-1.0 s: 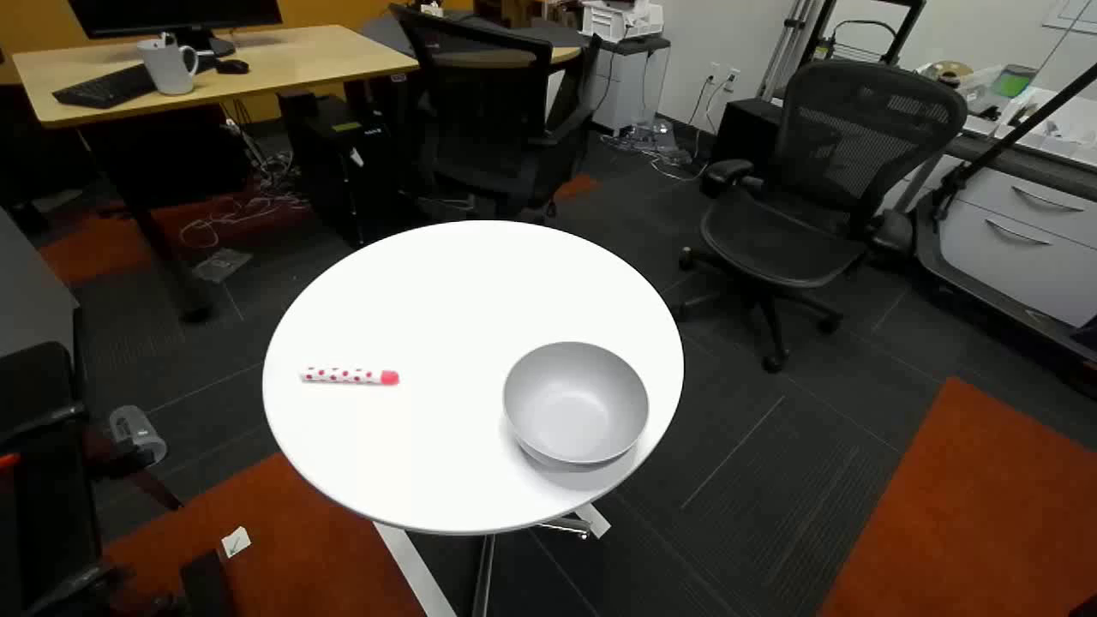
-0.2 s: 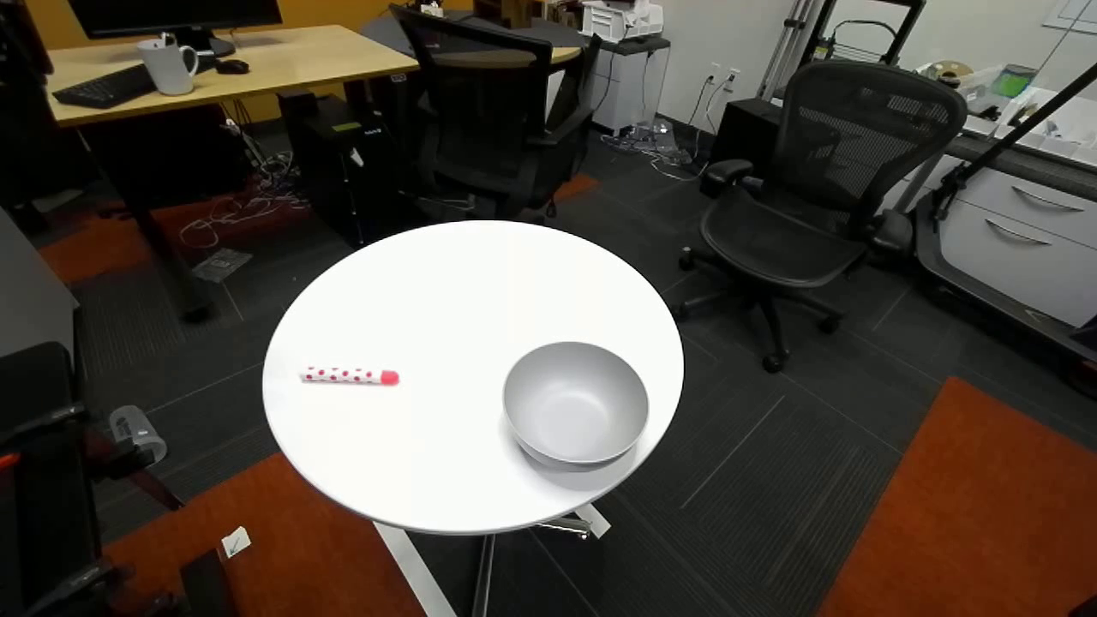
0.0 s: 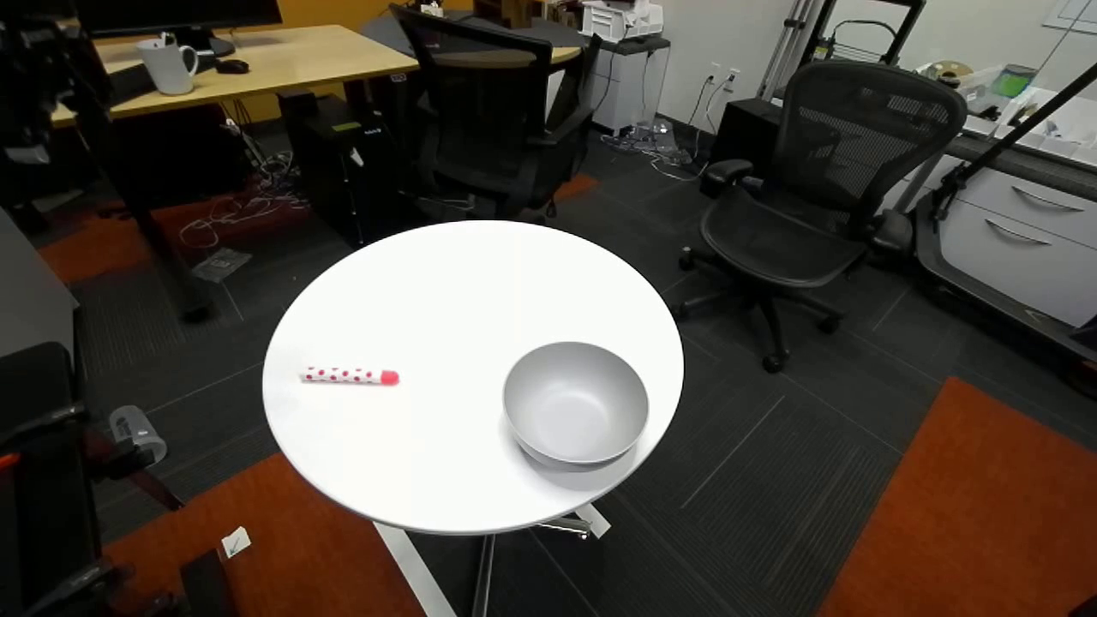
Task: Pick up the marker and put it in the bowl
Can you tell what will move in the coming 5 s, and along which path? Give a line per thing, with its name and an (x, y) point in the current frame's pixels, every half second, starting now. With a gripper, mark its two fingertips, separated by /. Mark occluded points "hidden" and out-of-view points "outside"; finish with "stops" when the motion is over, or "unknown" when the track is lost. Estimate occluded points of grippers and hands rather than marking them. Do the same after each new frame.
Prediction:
white marker with red dots and cap: (350, 375) (350, 375) (350, 375) (350, 375) (350, 375) (351, 374) (355, 362) (389, 344) (443, 325) (497, 307) (533, 332)
gripper: (63, 184)/(106, 152) (184, 271)/(221, 225) (258, 329)/(294, 279) (308, 360)/(341, 311) (337, 379)/(370, 333) (353, 382)/(380, 345) (368, 371)/(376, 360) (393, 337)/(400, 327) (459, 319)/(468, 307) (511, 308)/(521, 297) (537, 347)/(547, 339)

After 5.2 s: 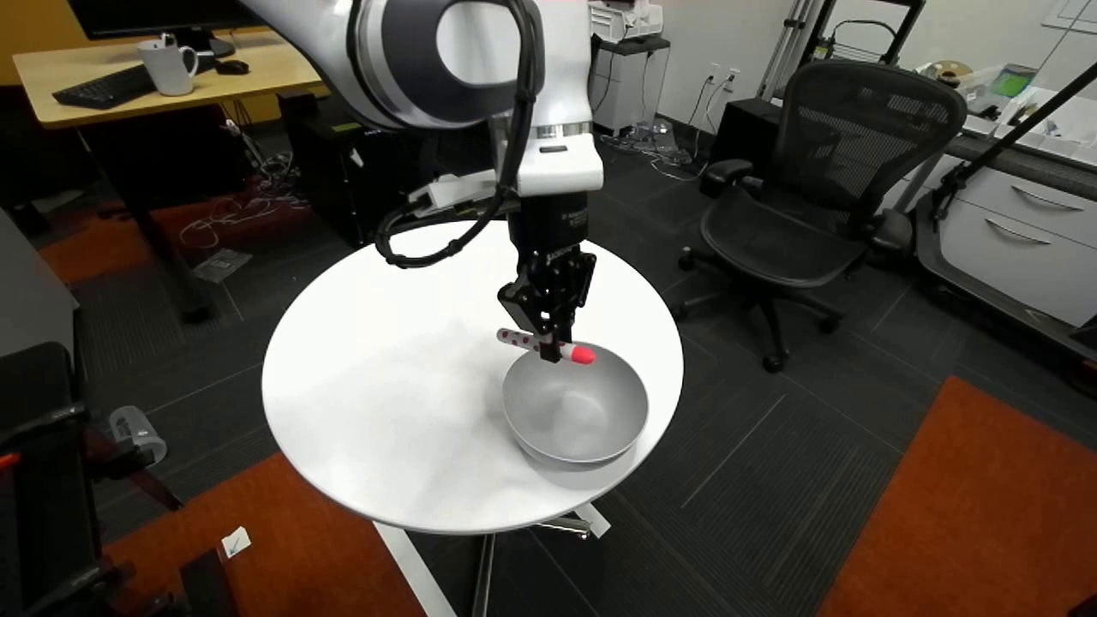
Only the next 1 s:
white marker with red dots and cap: (545, 346) (573, 374) (574, 422)
gripper: (554, 357)/(563, 349) (586, 374)/(597, 365) (576, 386)/(613, 356)

